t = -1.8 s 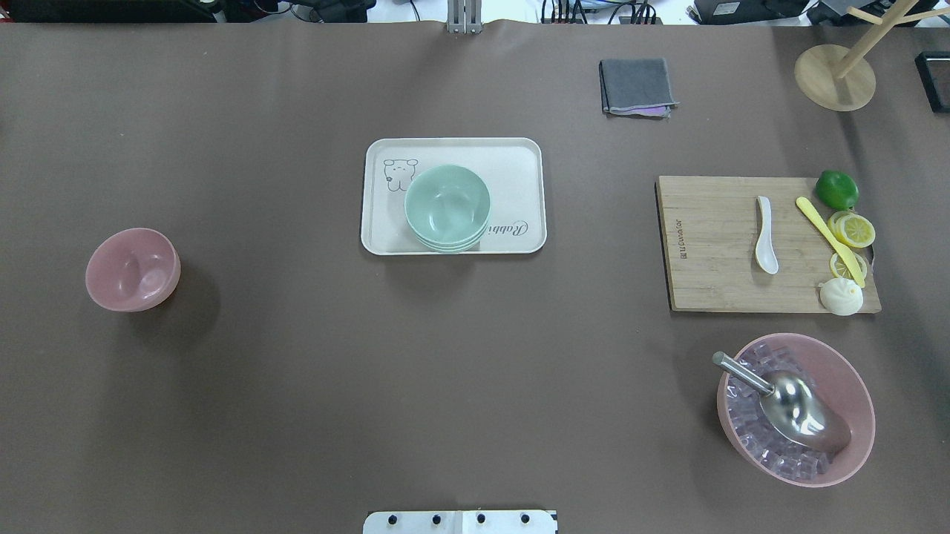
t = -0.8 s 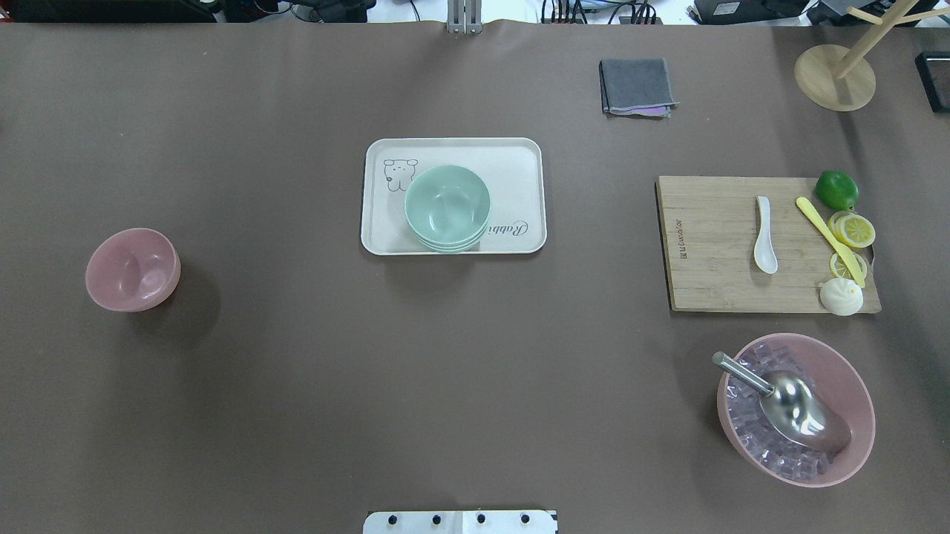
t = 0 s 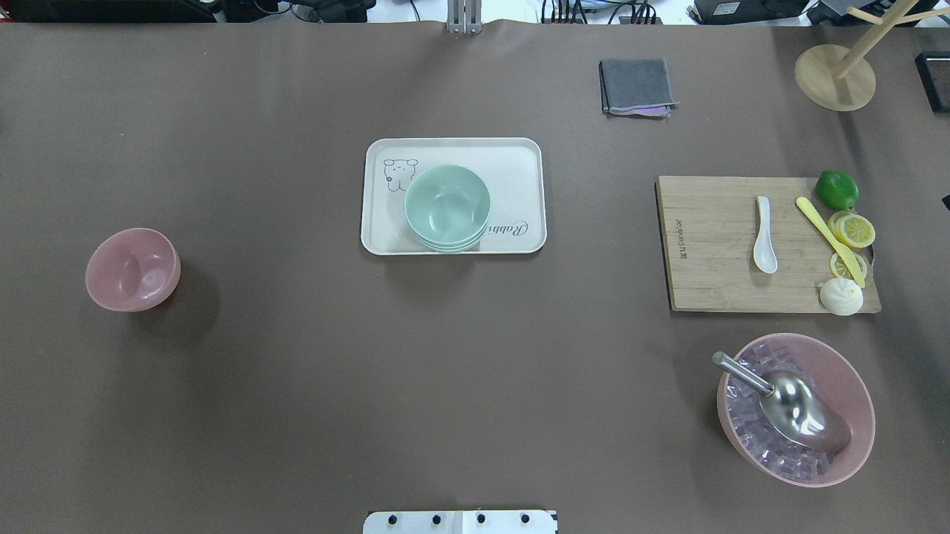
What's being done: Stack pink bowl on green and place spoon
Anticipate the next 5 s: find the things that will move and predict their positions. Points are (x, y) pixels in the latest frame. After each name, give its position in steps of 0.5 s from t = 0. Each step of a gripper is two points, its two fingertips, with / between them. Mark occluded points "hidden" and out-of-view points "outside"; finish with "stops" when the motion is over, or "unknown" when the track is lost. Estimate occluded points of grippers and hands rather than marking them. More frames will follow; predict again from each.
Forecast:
small pink bowl: (134, 270) (134, 270) (134, 270) (134, 270) (134, 270) (163, 254) (243, 210) (323, 166) (384, 158) (435, 172) (447, 196)
robot's left gripper: outside outside outside/(33, 189) (30, 222)/(81, 228) (61, 248)/(106, 255) (93, 260)/(112, 263) (164, 235)/(166, 235) (277, 162)/(279, 162) (349, 160)/(351, 159) (391, 178)/(394, 178) (392, 170)/(431, 165)
robot's right gripper: (947, 206)/outside (944, 206)/outside (930, 205)/outside (882, 201)/(929, 191) (831, 202)/(879, 193) (780, 206)/(826, 198) (756, 214)/(803, 210) (754, 224)/(793, 223) (751, 227)/(779, 227) (752, 230)/(767, 230) (744, 217)/(753, 218)

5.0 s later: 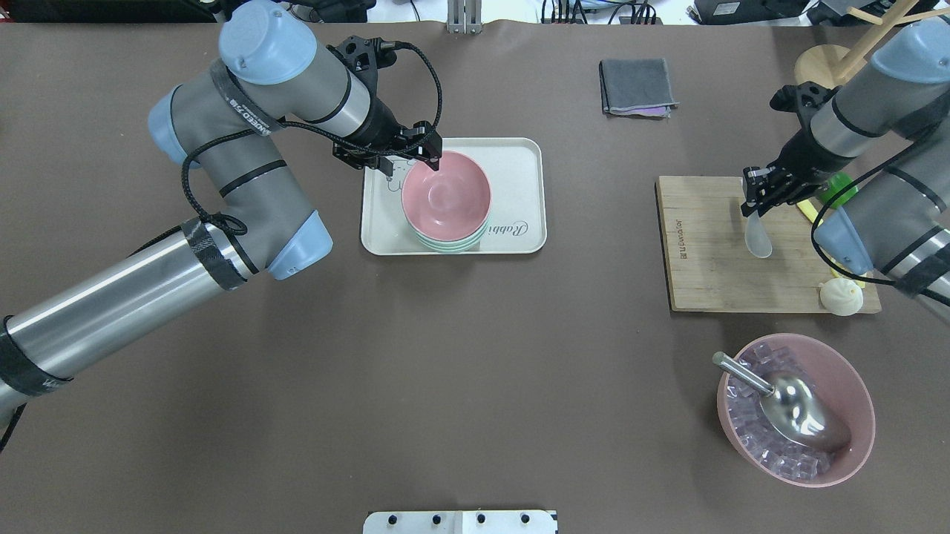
white ceramic spoon: (756, 224) (698, 183) (557, 170) (477, 179) (453, 184) (456, 210) (459, 228) stops
robot's left gripper: (391, 169)/(432, 164) (293, 154)/(343, 142) (105, 164)/(149, 164) (62, 181)/(105, 185) (60, 184)/(103, 189) (56, 183)/(100, 187) outside/(24, 178) outside outside stops
robot's right gripper: (743, 213)/(752, 214) (700, 167)/(709, 169) (551, 154)/(561, 158) (466, 161)/(475, 167) (458, 160)/(469, 167) (473, 126)/(522, 155) (673, 114)/(726, 133) (882, 166)/(933, 163) outside outside (945, 184)/outside

